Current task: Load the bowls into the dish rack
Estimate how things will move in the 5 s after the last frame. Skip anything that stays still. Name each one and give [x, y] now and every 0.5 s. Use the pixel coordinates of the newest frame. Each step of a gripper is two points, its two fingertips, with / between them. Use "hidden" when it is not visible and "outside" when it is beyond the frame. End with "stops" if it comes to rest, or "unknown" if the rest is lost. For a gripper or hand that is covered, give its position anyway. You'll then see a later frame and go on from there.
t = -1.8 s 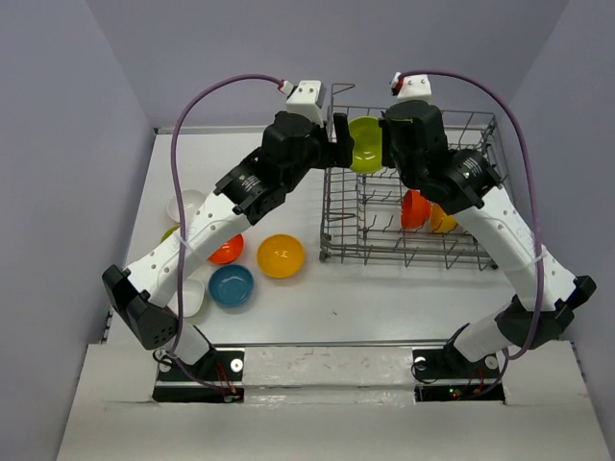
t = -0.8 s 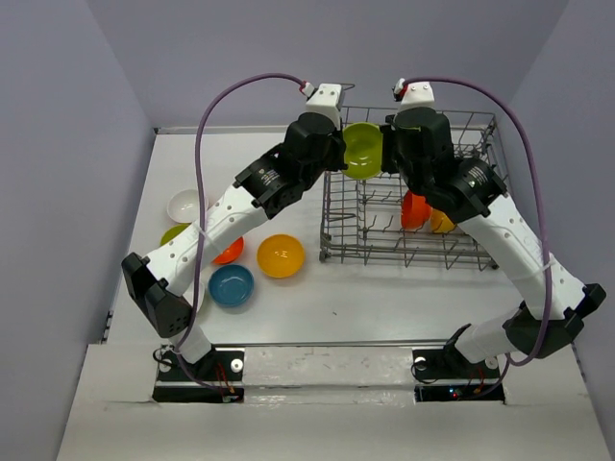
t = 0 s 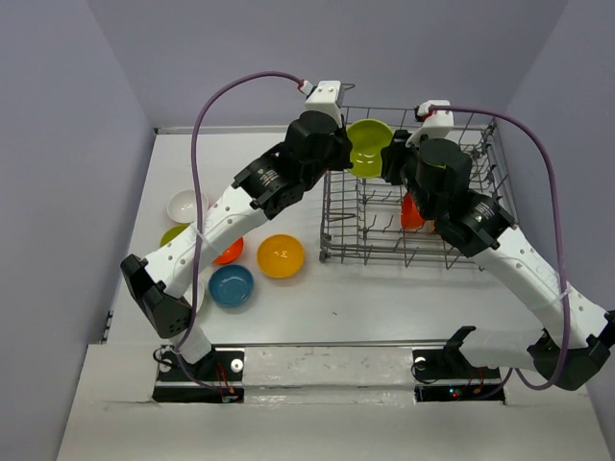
lime green bowl: [370, 148] [372, 145] [375, 146] [387, 136] [401, 132] [395, 156] [397, 165] [397, 172] [397, 179] stops
robot's left gripper: [348, 143]/[349, 143] [347, 142]/[348, 142] [348, 141]/[364, 142] [337, 122]/[373, 124] [241, 124]/[280, 117] [217, 148]/[256, 141] [213, 150]/[252, 143] [223, 149]/[263, 144] [228, 148]/[267, 143] [228, 146]/[268, 141] [234, 145]/[273, 141]
robot's right gripper: [386, 147]/[394, 147] [387, 139]/[390, 138] [395, 137]/[396, 138] [411, 133]/[412, 133] [431, 128]/[432, 128] [407, 146]/[408, 145] [408, 152]/[409, 152] [409, 162]/[409, 162] stops

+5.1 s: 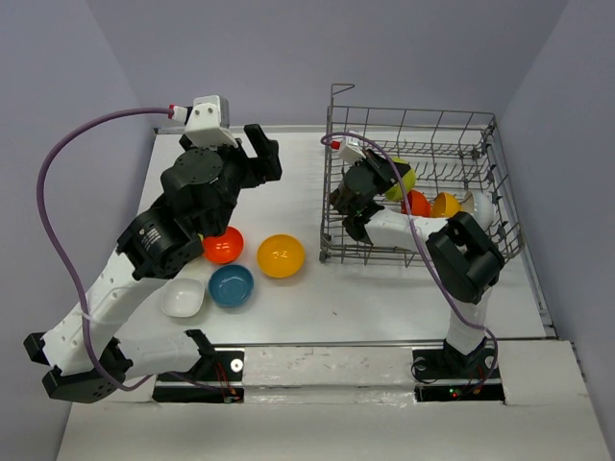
lime green bowl: [397, 180] [406, 175] [408, 176] [405, 182] [404, 186] [404, 188] [401, 190] [401, 181] [401, 175] [402, 171] [410, 126]
robot's left gripper: [236, 145]/[275, 141] [260, 149]/[297, 147] [272, 152]/[304, 150] [301, 142]/[330, 140] [314, 137]/[341, 136] [318, 127]/[342, 126] [330, 127]/[330, 127] [331, 131]/[331, 131] [331, 143]/[331, 143] stops
robot's right gripper: [407, 164]/[407, 163] [418, 156]/[419, 155] [419, 163]/[419, 162] [416, 164]/[417, 164] [415, 170]/[415, 170] [414, 174]/[414, 173] [407, 174]/[408, 173] [409, 160]/[410, 160] [415, 154]/[415, 154] [414, 154]/[415, 154] [429, 116]/[430, 116]

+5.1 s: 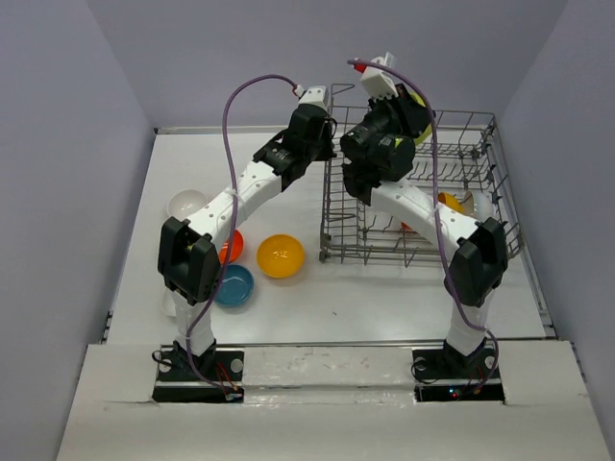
lime green bowl: [411, 119] [425, 104] [457, 64] [371, 166] [381, 185] [393, 190] [391, 196] [389, 197] [386, 199] hidden hidden
robot's right gripper: [433, 109]/[434, 108] [451, 95]/[452, 95] [462, 65]/[463, 66] [394, 153]/[395, 153] [408, 172]/[409, 172] [425, 177]/[426, 177] [415, 184]/[416, 184] [412, 182]/[413, 182] [407, 181]/[407, 180] [401, 182]/[402, 181] [393, 185]/[398, 181]

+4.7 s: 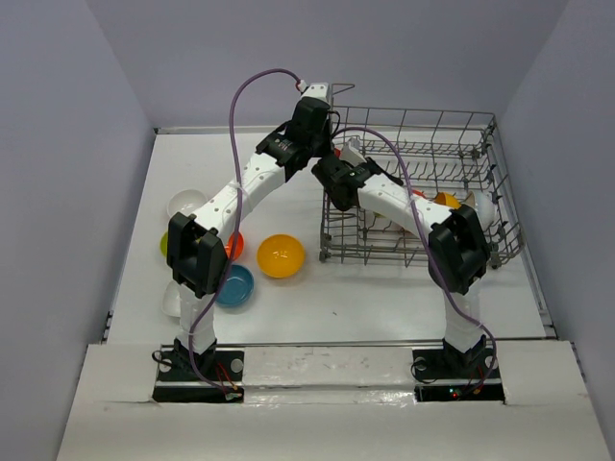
robot's left gripper: [327, 144]/[327, 144] [326, 143]/[326, 143] [326, 143]/[326, 143] [326, 143]/[326, 143] [328, 136]/[328, 136] [339, 126]/[339, 126] [311, 125]/[311, 125] [267, 220]/[273, 219] [258, 251]/[267, 250] [255, 256]/[266, 253] [254, 261]/[264, 257]
robot's right gripper: [399, 183]/[401, 181] [390, 188]/[397, 182] [384, 191]/[395, 183] [380, 195]/[393, 186] [378, 193]/[394, 183] [387, 170]/[410, 161] [404, 153]/[434, 148] [404, 155]/[435, 150] [400, 158]/[430, 152] stops

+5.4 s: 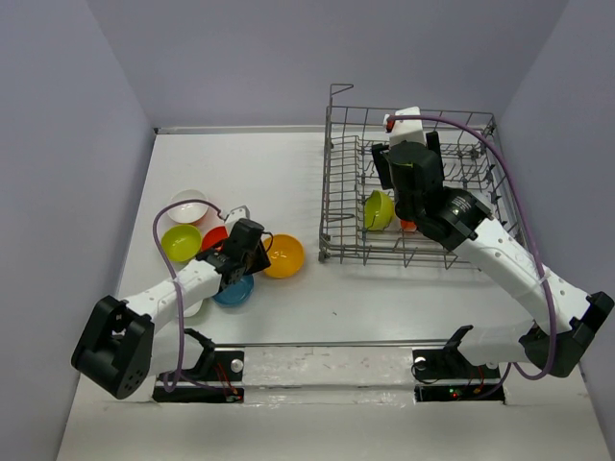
yellow-orange bowl: [281, 255] [286, 255] [286, 225] [286, 194] [287, 167] [289, 163] [291, 161] [291, 161] [304, 155] [377, 128] [471, 108]
robot's left gripper: [257, 261]/[266, 258] [265, 259]/[265, 259] [259, 229]/[259, 229] [249, 193]/[249, 193] [262, 168]/[262, 168] [266, 162]/[266, 162] [266, 162]/[266, 162] [266, 162]/[266, 162] [255, 158]/[281, 155] [229, 154]/[265, 149] [234, 194]/[268, 191]
robot's right gripper: [396, 160]/[426, 153] [394, 160]/[425, 154] [383, 158]/[414, 150] [335, 149]/[361, 142] [308, 165]/[329, 159] [301, 169]/[322, 164] [305, 159]/[316, 157] [310, 158]/[312, 157] [320, 151]/[320, 151] [401, 119]/[401, 119] [489, 112]/[489, 112]

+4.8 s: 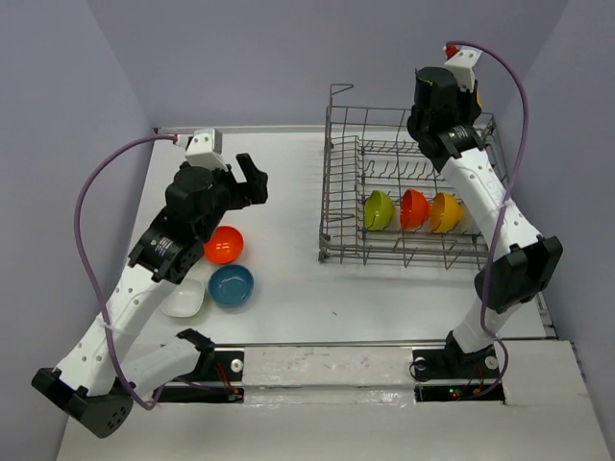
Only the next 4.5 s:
yellow-orange bowl: [462, 98] [477, 118] [483, 131] [486, 140] [485, 141] [485, 141] stops
robot's left gripper: [230, 178]/[265, 175] [238, 195]/[271, 193] [241, 200]/[274, 199] [242, 202]/[275, 200] stops
robot's right gripper: [480, 109]/[480, 109] [498, 115]/[498, 115] [505, 131]/[505, 131] [494, 137]/[494, 137] [491, 137]/[491, 137] [492, 137]/[492, 137] [498, 137]/[498, 137] [496, 139]/[496, 139] stops

